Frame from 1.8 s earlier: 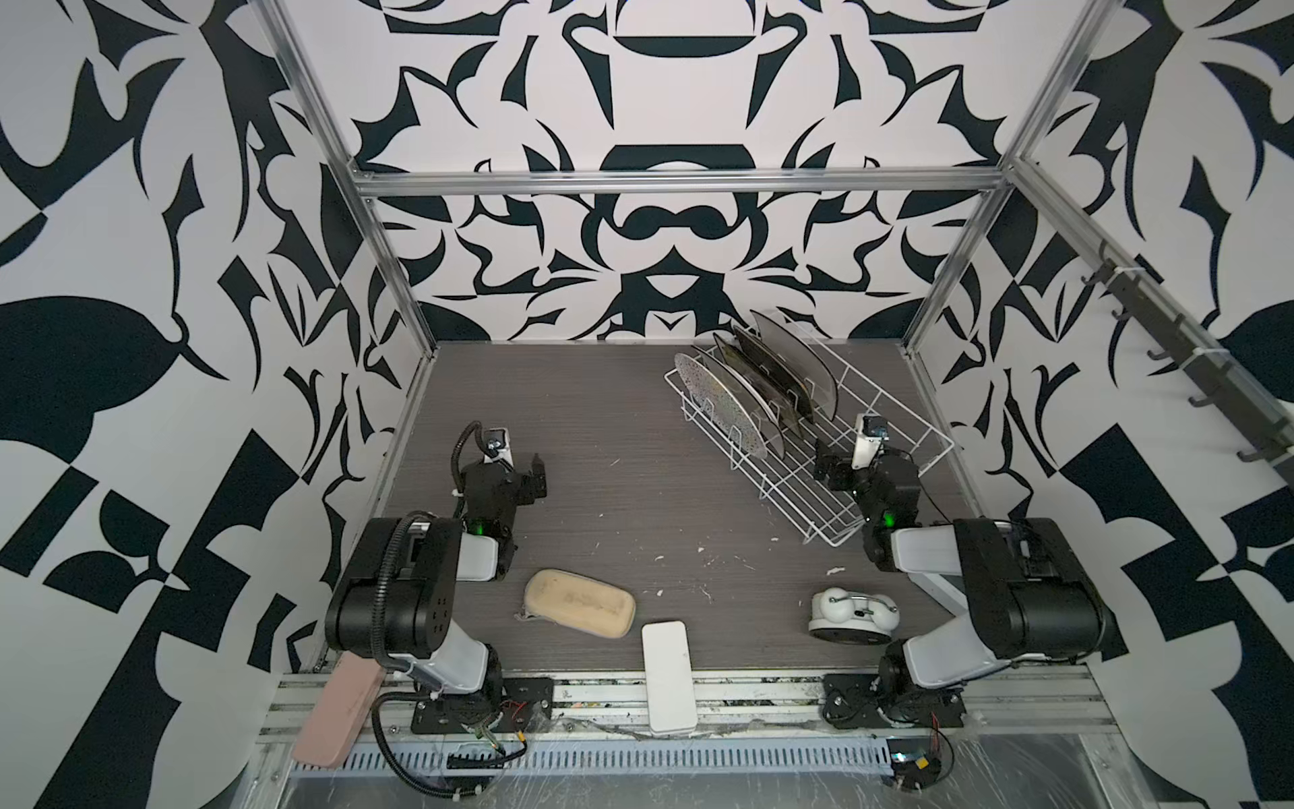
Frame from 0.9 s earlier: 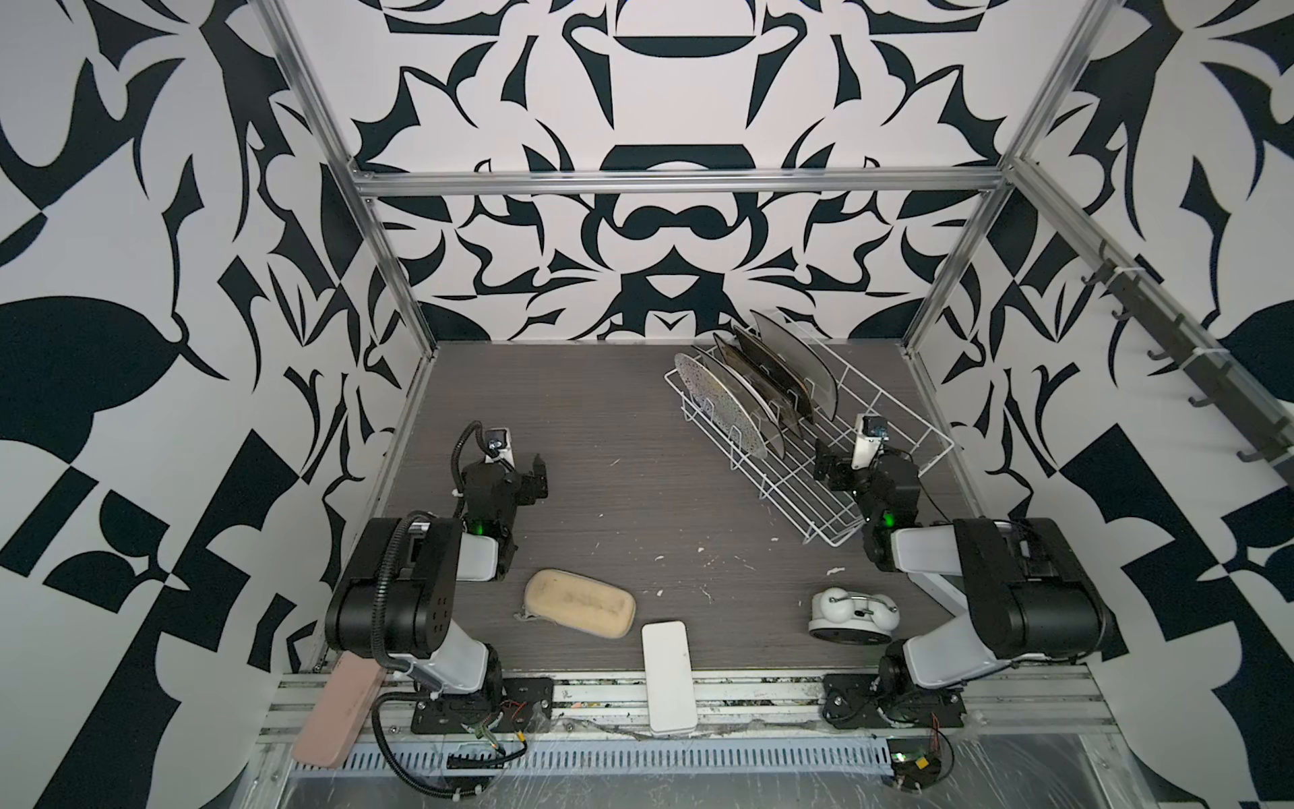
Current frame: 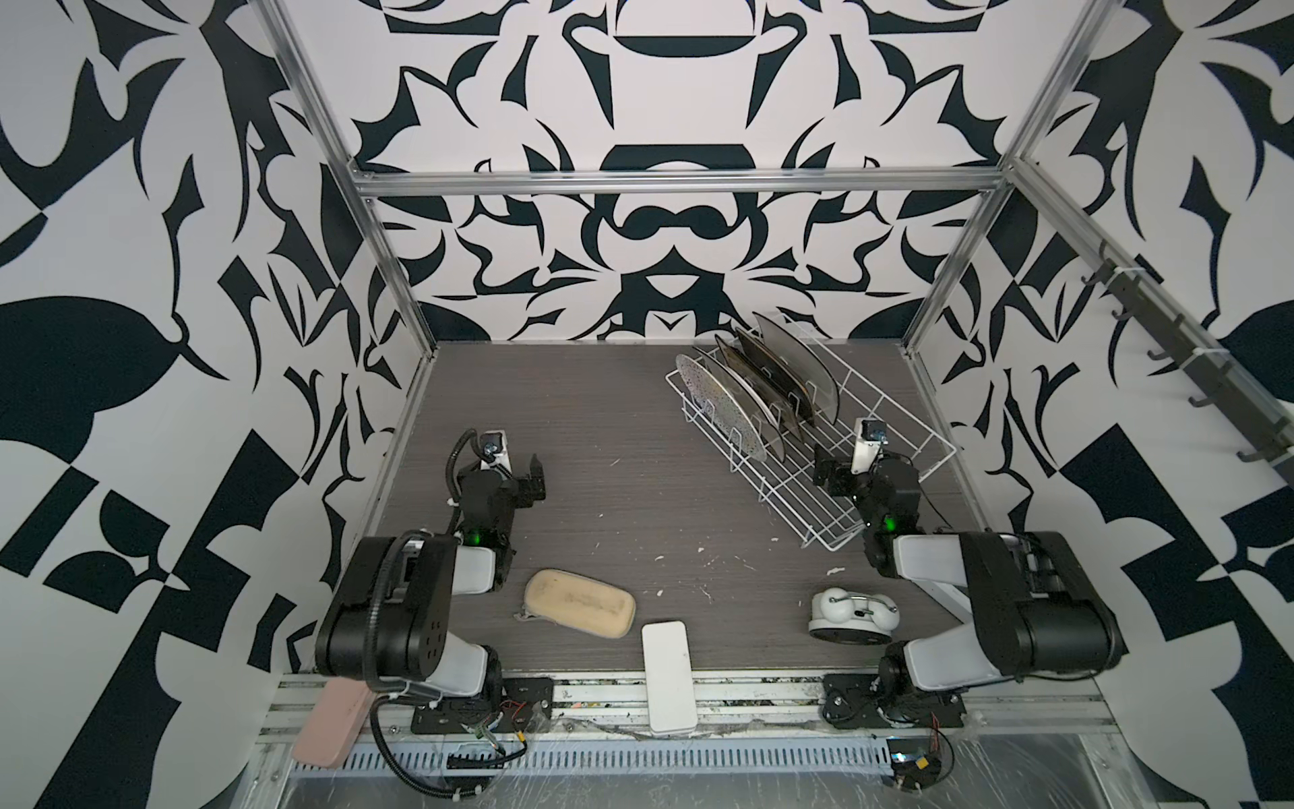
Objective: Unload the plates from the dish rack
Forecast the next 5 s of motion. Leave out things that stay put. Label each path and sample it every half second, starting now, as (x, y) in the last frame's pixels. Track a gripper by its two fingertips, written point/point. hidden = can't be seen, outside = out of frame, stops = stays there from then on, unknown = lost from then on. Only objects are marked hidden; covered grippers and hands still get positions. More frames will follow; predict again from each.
robot's left gripper: (482, 460)/(534, 457) (466, 436)/(522, 428) (527, 457)/(580, 456) (568, 476)/(621, 477) (578, 493)/(629, 489) (574, 491)/(625, 488) (580, 498)/(629, 493) stops
robot's right gripper: (818, 447)/(868, 447) (818, 449)/(869, 447) (831, 408)/(884, 402) (786, 405)/(840, 386) (728, 421)/(774, 392) (710, 407)/(741, 382) (714, 391)/(737, 372) (720, 391)/(733, 379) (723, 386)/(728, 382) stops

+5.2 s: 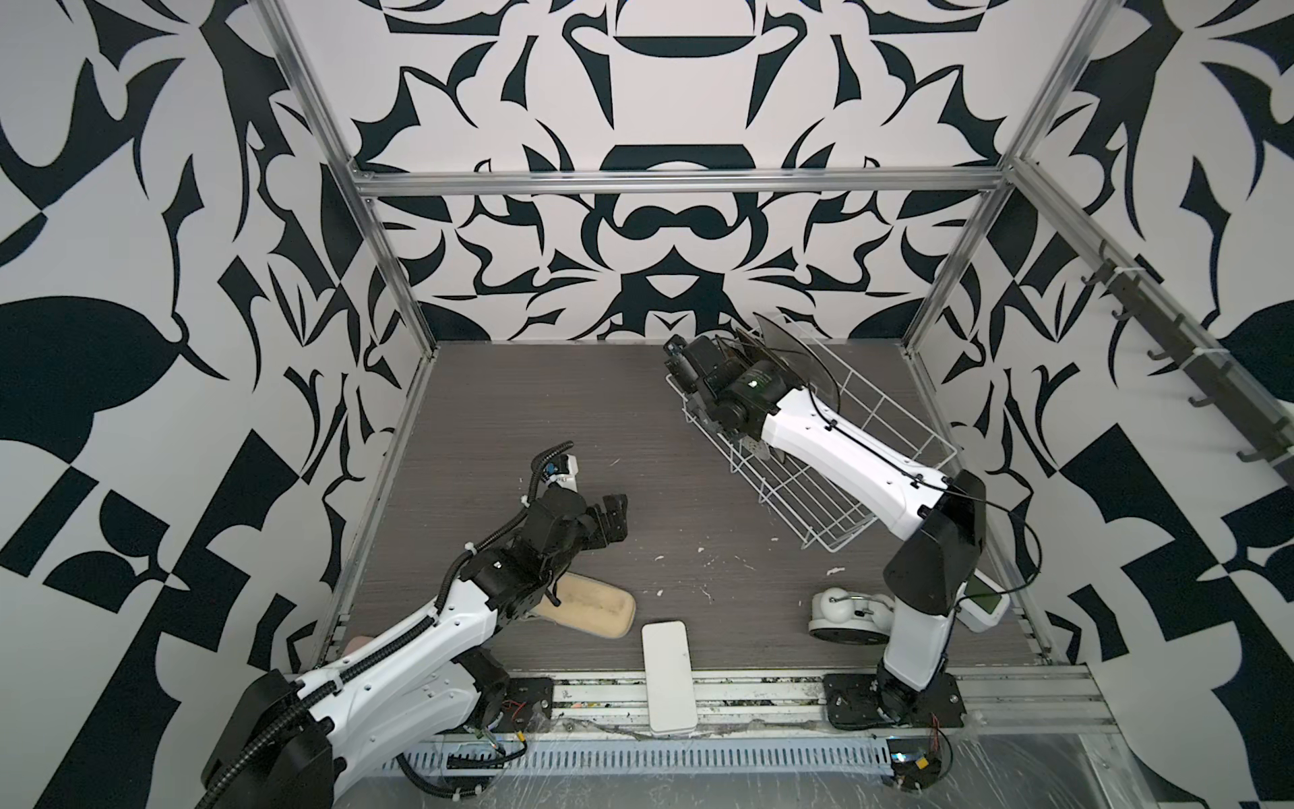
round multicolored speckled plate: (716, 400) (714, 391) (711, 370) (706, 359) (706, 368) (655, 391) (649, 394) (647, 396) (649, 396) (645, 398) (632, 409)
robot's left gripper: (576, 506)/(626, 500) (578, 505)/(627, 497) (585, 494)/(633, 486) (602, 477)/(648, 470) (591, 462)/(632, 449) (586, 460)/(611, 439) (597, 450)/(612, 434) (601, 444)/(609, 435) (605, 438)/(608, 433) (605, 434)/(606, 433) (595, 439)/(596, 437)
robot's right gripper: (724, 387)/(726, 385) (722, 378)/(724, 376) (734, 368)/(736, 366) (752, 372)/(755, 371) (754, 382)/(756, 382) (724, 391)/(725, 391) (718, 397)/(719, 397) (715, 398)/(716, 398) (715, 399)/(716, 399) (715, 399)/(720, 403) (718, 393)/(728, 402)

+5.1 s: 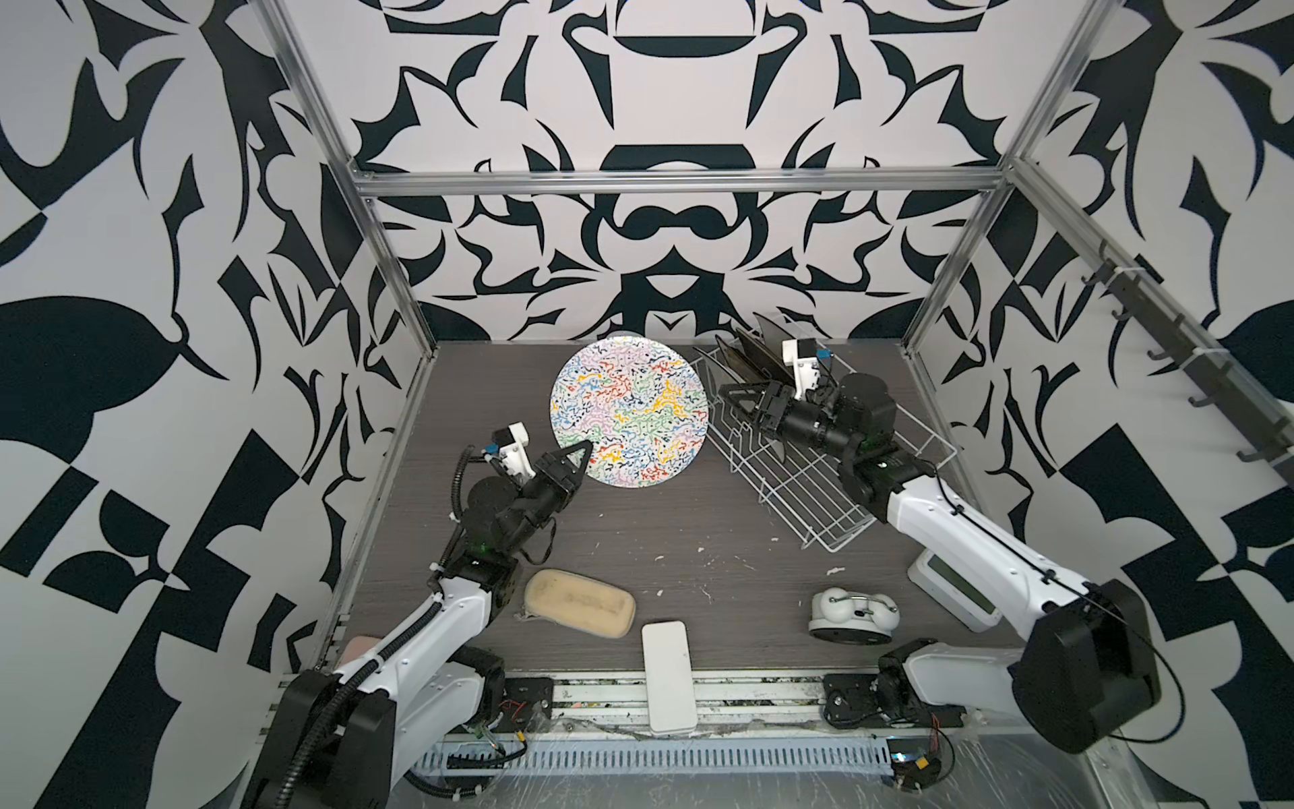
round multicolored speckled plate: (629, 411) (594, 429) (536, 435) (504, 437) (490, 432) (487, 423) (486, 414) (488, 420) stops
robot's left gripper: (590, 445)/(591, 443) (562, 465)/(563, 463) (513, 474)/(514, 472) (485, 477)/(485, 474) (472, 474)/(472, 471) (466, 458)/(465, 455) (462, 443)/(461, 440) (468, 451)/(468, 448) (465, 449)/(465, 446) (462, 446)/(461, 435) (465, 463)/(465, 432)
robot's right gripper: (720, 390)/(729, 399) (722, 388)/(731, 396) (727, 392)/(737, 398) (730, 400)/(743, 406) (727, 403)/(739, 411) (728, 402)/(741, 413) stops

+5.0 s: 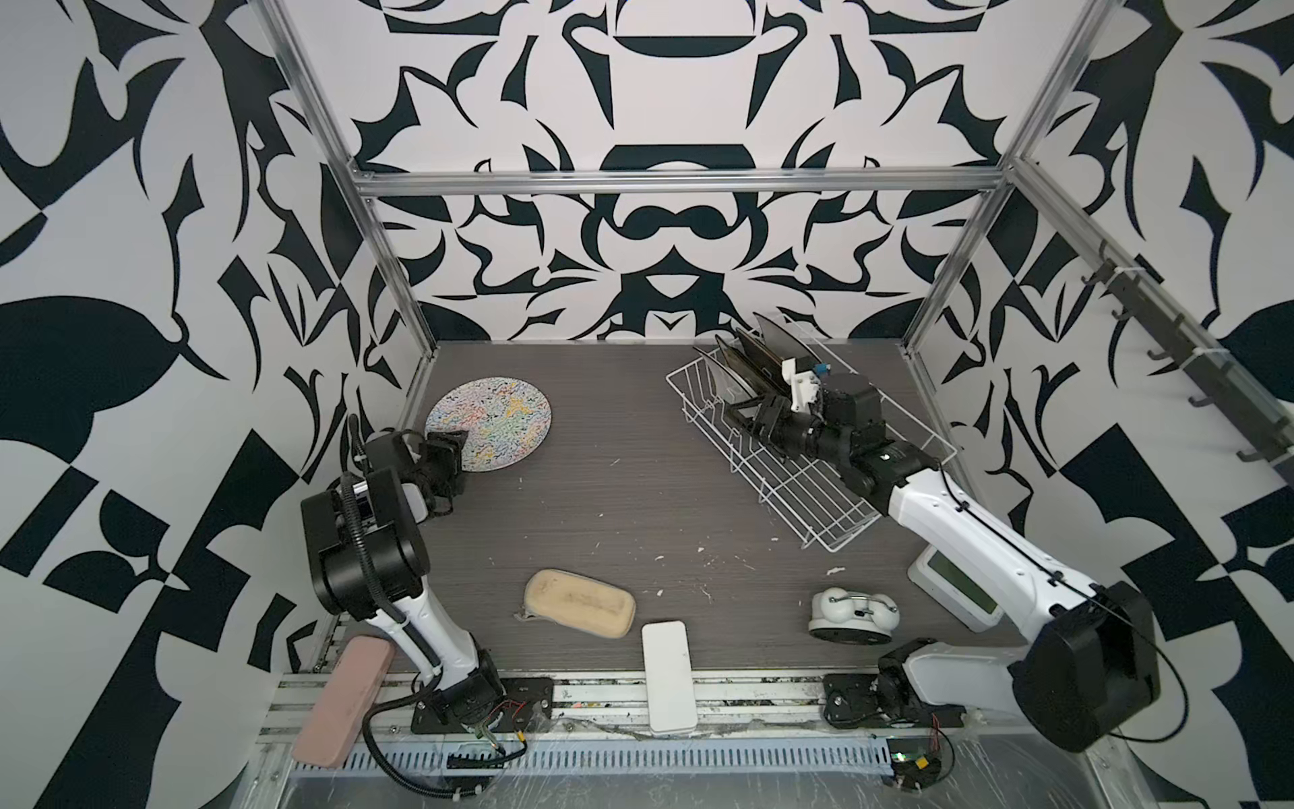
robot's left gripper: (465, 463)/(465, 432) (462, 472)/(466, 429) (456, 477)/(466, 433) (479, 454)/(504, 417) (545, 478)/(581, 452) (561, 485)/(600, 462) (561, 478)/(600, 453) (570, 477)/(608, 453) stops
robot's right gripper: (726, 411)/(741, 423) (731, 408)/(747, 419) (742, 410)/(760, 419) (770, 416)/(795, 418) (775, 424)/(805, 421) (752, 431)/(783, 417) (749, 408)/(780, 391) (739, 398)/(759, 385) stops

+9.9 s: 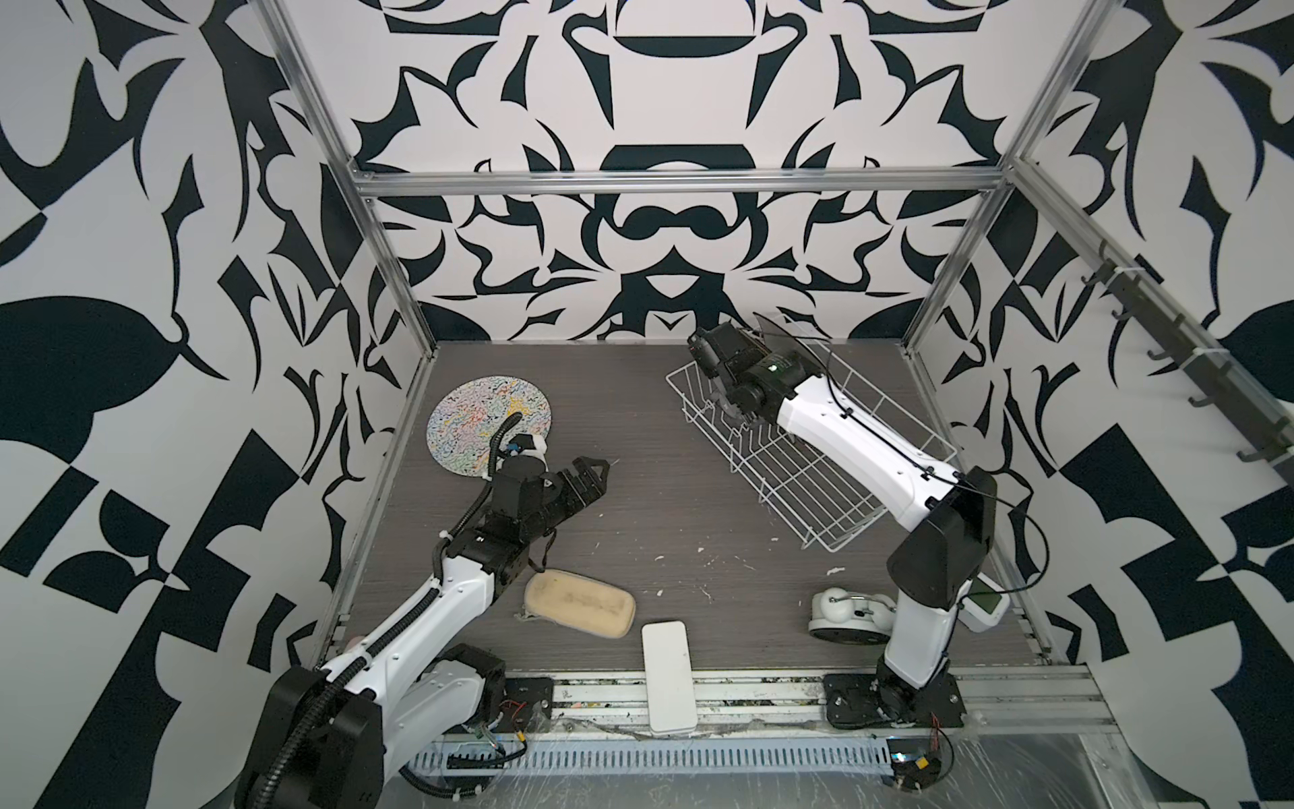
square white plate with black rim: (746, 386) (746, 384) (744, 382) (730, 388) (717, 395) (703, 402) (694, 403) (690, 394) (686, 385) (678, 382) (663, 387)
robot's left gripper: (571, 489)/(607, 465) (571, 489)/(607, 465) (571, 489)/(607, 465) (573, 490)/(608, 466) (574, 488)/(608, 464) (569, 487)/(604, 462) (571, 485)/(604, 459) (576, 480)/(607, 455) (595, 473)/(618, 449) (597, 456)/(614, 435) (607, 444)/(616, 424)
robot's right gripper: (751, 381)/(756, 376) (751, 379)/(757, 373) (748, 377)/(754, 372) (743, 388)/(749, 383) (743, 399)/(751, 394) (733, 408)/(740, 405) (719, 418)/(725, 416) (713, 414)/(719, 413) (710, 412)/(715, 413) (704, 402)/(708, 404) (686, 413)/(689, 415)

